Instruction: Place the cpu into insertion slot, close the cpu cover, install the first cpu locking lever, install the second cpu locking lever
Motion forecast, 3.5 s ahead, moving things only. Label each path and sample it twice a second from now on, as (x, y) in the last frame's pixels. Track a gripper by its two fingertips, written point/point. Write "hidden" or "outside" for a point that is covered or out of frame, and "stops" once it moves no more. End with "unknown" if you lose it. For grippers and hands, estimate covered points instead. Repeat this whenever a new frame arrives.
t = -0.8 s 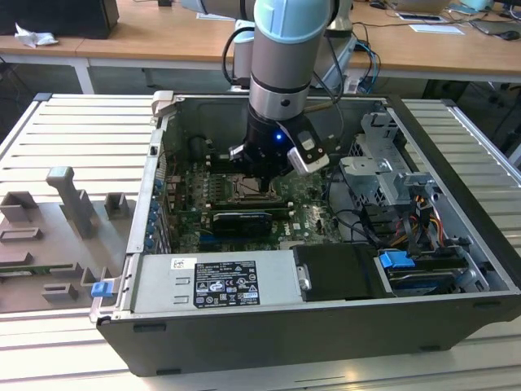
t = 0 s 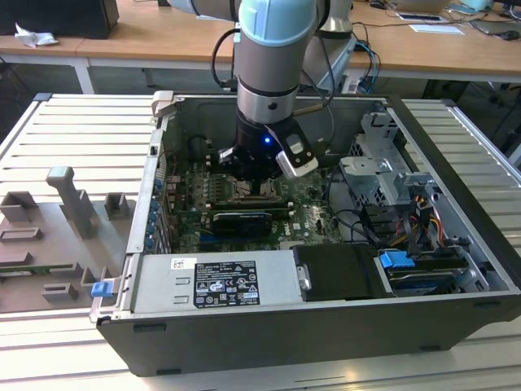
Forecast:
gripper: (256, 194)/(256, 194) (244, 195)/(244, 195) (242, 198)/(241, 198) (239, 202)/(238, 202) (236, 202)/(236, 202) stops

